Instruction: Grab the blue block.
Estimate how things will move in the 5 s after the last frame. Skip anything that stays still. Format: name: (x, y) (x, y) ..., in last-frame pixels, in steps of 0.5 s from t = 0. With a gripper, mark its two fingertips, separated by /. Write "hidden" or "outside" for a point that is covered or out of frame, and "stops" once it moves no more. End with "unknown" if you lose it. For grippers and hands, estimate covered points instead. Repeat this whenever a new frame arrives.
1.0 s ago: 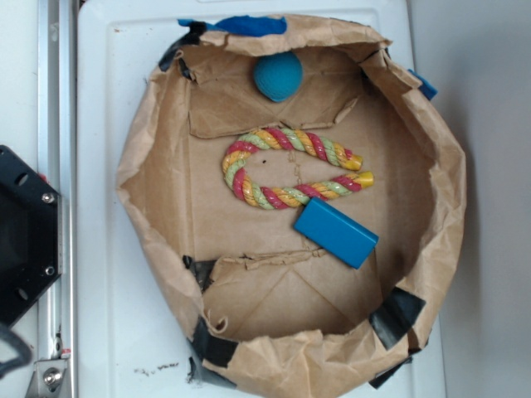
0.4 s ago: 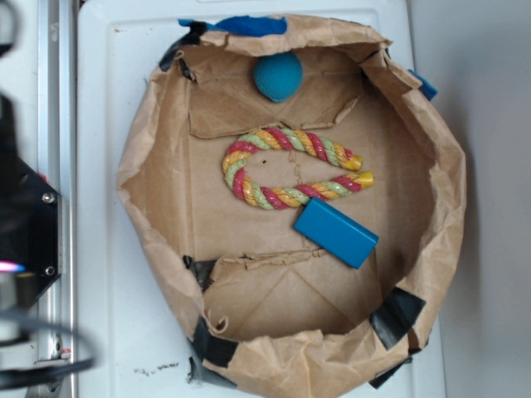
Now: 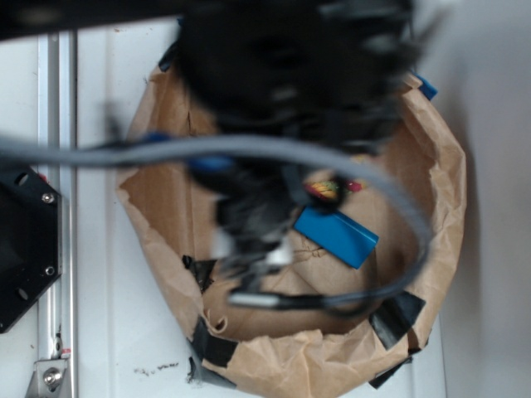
robot's right gripper: (271, 143)/(255, 263) (423, 161)/(361, 248) (424, 160)/(362, 247) (377, 212)/(317, 277) (363, 228)/(302, 286) (362, 240)/(301, 291) (357, 248)/(292, 292) (356, 248)/(291, 292) (364, 266)/(303, 304) (359, 276)/(312, 305) (345, 271)/(297, 301)

